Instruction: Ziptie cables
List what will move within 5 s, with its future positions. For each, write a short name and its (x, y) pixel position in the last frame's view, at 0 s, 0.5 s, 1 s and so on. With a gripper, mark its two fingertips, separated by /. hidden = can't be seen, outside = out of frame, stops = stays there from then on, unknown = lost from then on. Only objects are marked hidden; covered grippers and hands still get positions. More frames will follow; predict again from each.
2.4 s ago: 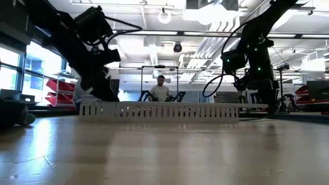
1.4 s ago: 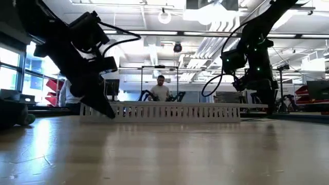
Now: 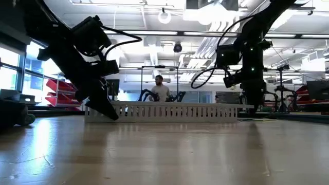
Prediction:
grey slotted cable duct: (161, 112) (159, 112) (159, 112) (159, 112) (155, 112) (155, 112) (155, 112) (155, 112) (152, 112) (136, 112) (136, 112)
long grey duct cover: (182, 104) (179, 104) (179, 104) (179, 104) (176, 104) (176, 104) (176, 104) (176, 104) (173, 104) (158, 103) (158, 103)
left gripper: (115, 120)/(118, 117) (116, 119)/(119, 116) (97, 101)/(101, 99) (89, 87)/(97, 83) (79, 100)/(89, 96) (82, 101)/(92, 96) (83, 101)/(93, 96) (83, 101)/(93, 96) (85, 101)/(95, 96) (93, 102)/(102, 98) (84, 98)/(93, 93)
right gripper: (251, 115)/(254, 114) (251, 115)/(254, 114) (258, 115)/(261, 114) (256, 115)/(259, 114) (249, 115)/(252, 114) (250, 114)/(253, 113) (252, 112)/(255, 111) (251, 110)/(254, 109) (251, 114)/(254, 113) (236, 108)/(240, 107) (240, 112)/(244, 111)

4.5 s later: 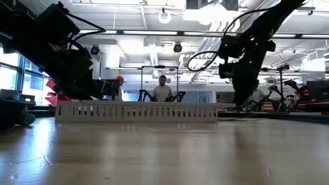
grey slotted cable duct: (136, 112) (136, 112) (136, 112) (143, 112) (148, 112) (150, 112) (149, 112) stops
long grey duct cover: (158, 103) (158, 103) (158, 103) (164, 103) (168, 103) (169, 104) (168, 104) stops
left gripper: (93, 102)/(102, 98) (84, 98)/(93, 93) (50, 112)/(66, 111) (50, 119)/(64, 117) (60, 120)/(72, 116) (65, 120)/(75, 115) (70, 120)/(77, 115) (73, 113)/(80, 111) (79, 102)/(85, 99) (88, 104)/(91, 98) (95, 113)/(97, 108)
right gripper: (236, 108)/(240, 107) (240, 112)/(244, 111) stops

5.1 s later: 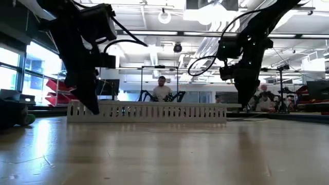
grey slotted cable duct: (147, 112) (147, 112) (147, 112) (147, 112) (149, 112) (150, 110) (148, 107) (137, 109) (136, 112) stops
long grey duct cover: (166, 103) (167, 103) (166, 103) (166, 103) (167, 103) (167, 102) (166, 100) (155, 101) (154, 103) stops
left gripper: (96, 115)/(98, 110) (98, 114)/(100, 110) (96, 108)/(98, 106) (83, 113)/(87, 110) (85, 114)/(88, 110) (88, 111)/(90, 107) (88, 106)/(91, 104) (77, 105)/(80, 103) (67, 103)/(70, 101) (49, 98)/(53, 96) (62, 110)/(72, 109)
right gripper: (241, 109)/(244, 108) (242, 110)/(245, 109) (242, 110)/(245, 109) (242, 110)/(245, 109) (244, 110)/(247, 109) (242, 109)/(245, 108) (236, 107)/(240, 106) (237, 108)/(240, 107) (235, 108)/(238, 107) (230, 108)/(234, 107) (225, 113)/(229, 112)

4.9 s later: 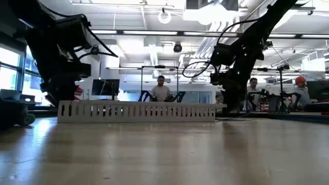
grey slotted cable duct: (136, 112) (135, 112) (136, 112) (138, 112) (140, 110) (142, 112) (142, 112) (141, 111) (149, 112) (157, 112) (157, 112)
long grey duct cover: (154, 103) (153, 103) (153, 103) (155, 103) (154, 102) (153, 103) (153, 103) (151, 103) (158, 104) (166, 104) (165, 104)
left gripper: (60, 110)/(70, 109) (69, 109)/(77, 109) (41, 109)/(44, 107) (60, 119)/(67, 114) (63, 118)/(70, 113) (67, 116)/(73, 112) (57, 118)/(61, 115) (66, 118)/(71, 114) (74, 117)/(79, 114) (82, 117)/(86, 114) (80, 120)/(84, 117)
right gripper: (225, 113)/(229, 112) (225, 114)/(228, 113) (228, 115)/(231, 114) (222, 115)/(226, 114) (219, 115)/(223, 114) (220, 115)/(224, 114) (223, 112)/(226, 110) (215, 113)/(218, 111) (224, 108)/(228, 106) (233, 103)/(237, 102) (234, 106)/(237, 105)

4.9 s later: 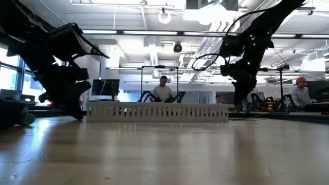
left gripper: (79, 120)/(83, 117) (84, 119)/(88, 115) (87, 120)/(91, 115) (88, 120)/(92, 116) (88, 120)/(92, 116) (88, 120)/(92, 115) (86, 118)/(91, 114) (87, 116)/(91, 112) (88, 114)/(91, 109) stops
right gripper: (234, 105)/(238, 104) (231, 107)/(234, 106) (222, 104)/(226, 103) (224, 99)/(227, 98) (232, 100)/(236, 99) (235, 109)/(238, 108) (230, 110)/(233, 108) stops

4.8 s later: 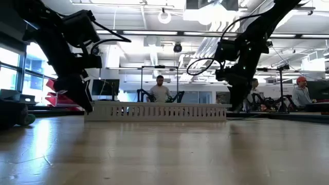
grey slotted cable duct: (155, 112) (154, 112) (153, 112) (152, 112) (149, 112) (148, 112) (149, 111) (150, 111) stops
long grey duct cover: (163, 104) (161, 104) (159, 104) (157, 104) (154, 104) stops
left gripper: (89, 113)/(93, 109) (89, 114)/(93, 110) (89, 114)/(93, 111) (89, 115)/(93, 112) (81, 113)/(85, 110) (76, 113)/(80, 110) (80, 118)/(83, 114) (83, 122)/(87, 118) (85, 121)/(88, 117) (87, 119)/(90, 116) (88, 118)/(91, 115)
right gripper: (230, 110)/(234, 109) (228, 110)/(231, 108) (225, 109)/(229, 108) (222, 108)/(226, 107) (224, 109)/(228, 108) (225, 109)/(228, 108) (220, 108)/(223, 106) (216, 106)/(219, 105) (211, 105)/(215, 104) (212, 102)/(216, 101) (217, 105)/(220, 104)

